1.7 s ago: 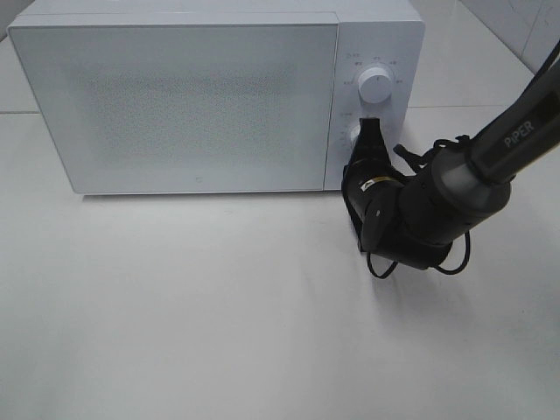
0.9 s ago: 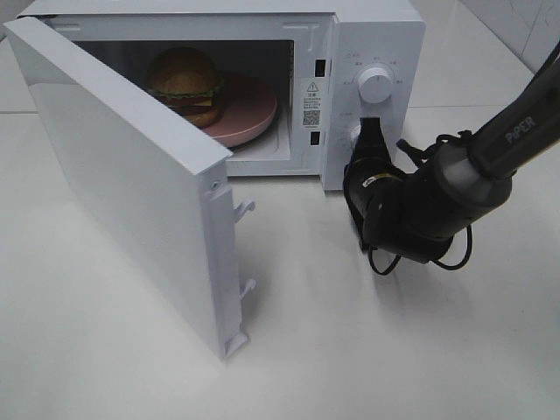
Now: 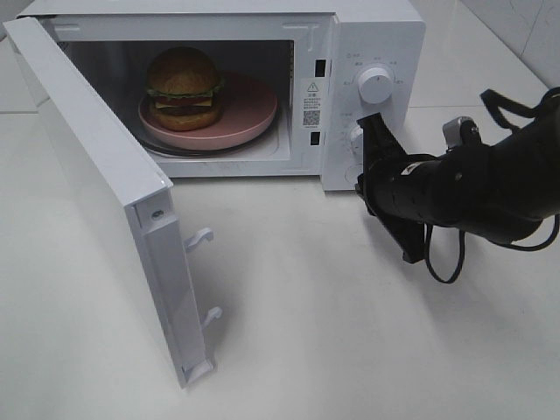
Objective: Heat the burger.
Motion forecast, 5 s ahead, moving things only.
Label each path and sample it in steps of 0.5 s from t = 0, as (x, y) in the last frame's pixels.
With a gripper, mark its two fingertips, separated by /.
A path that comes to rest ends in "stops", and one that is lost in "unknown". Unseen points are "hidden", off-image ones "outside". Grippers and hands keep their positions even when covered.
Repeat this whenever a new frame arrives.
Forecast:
right gripper: (359, 181)/(361, 187) (358, 196)/(361, 201) (357, 210)/(361, 214) (371, 229)/(385, 271) (376, 201)/(398, 267) (357, 186)/(378, 253) (313, 129)/(326, 186) (275, 124)/(286, 181) (243, 117)/(250, 172) (233, 112)/(237, 163) (236, 113)/(238, 154)

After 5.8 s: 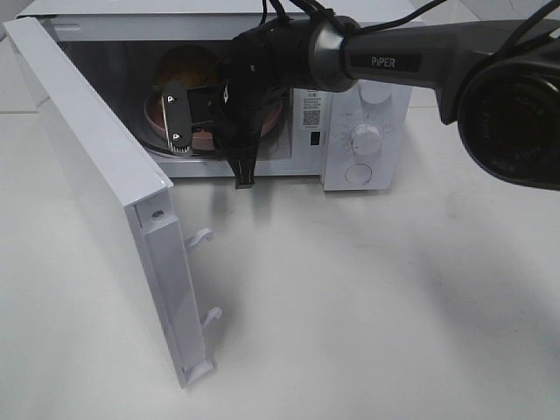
pink plate: (213, 110) (209, 118) (207, 129) (207, 134) (218, 142) (235, 154) (266, 170) (297, 187) (361, 209) (435, 223) (513, 222)
burger: (191, 87) (184, 97) (179, 110) (170, 114) (179, 122) (197, 133) (230, 146) (263, 159) (319, 174) (390, 181) (478, 174)
right gripper: (240, 114)/(241, 140) (240, 126)/(242, 143) (245, 138)/(247, 150) (251, 139)/(255, 151) (266, 147)/(271, 159) (288, 162)/(293, 175) (325, 192)/(329, 212) (363, 223)/(365, 248) (416, 267)/(424, 291) (451, 296)/(462, 318) outside

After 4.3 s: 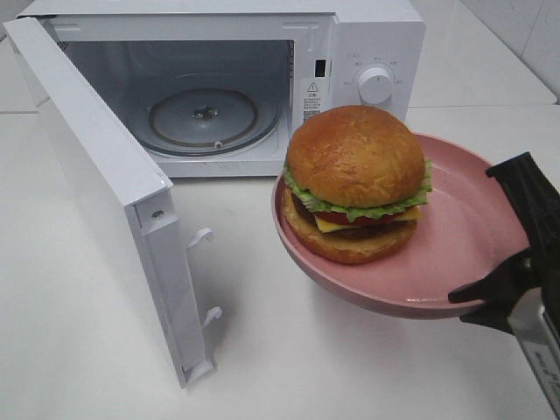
pink plate: (403, 224) (482, 222) (558, 220) (558, 208) hidden hidden hidden (558, 292) stops
burger: (355, 184) (443, 177) (530, 170) (558, 153) hidden hidden hidden hidden hidden hidden hidden
right gripper: (451, 296)/(462, 318) outside outside outside outside outside outside (543, 305)/(523, 328) (535, 299)/(508, 323) (536, 283)/(504, 308) (548, 265)/(511, 293)

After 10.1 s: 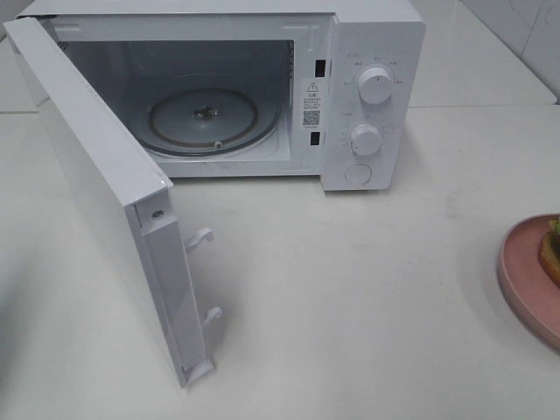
white microwave door: (111, 192) (111, 192) (113, 191) (149, 170) (172, 137) (180, 118) (181, 109) stops
left gripper: outside outside (35, 137)/(39, 144) (103, 138)/(108, 145) (177, 113)/(181, 119) (231, 97)/(236, 102) (264, 87)/(269, 92) (271, 97)/(276, 101) (255, 136)/(261, 141) outside outside

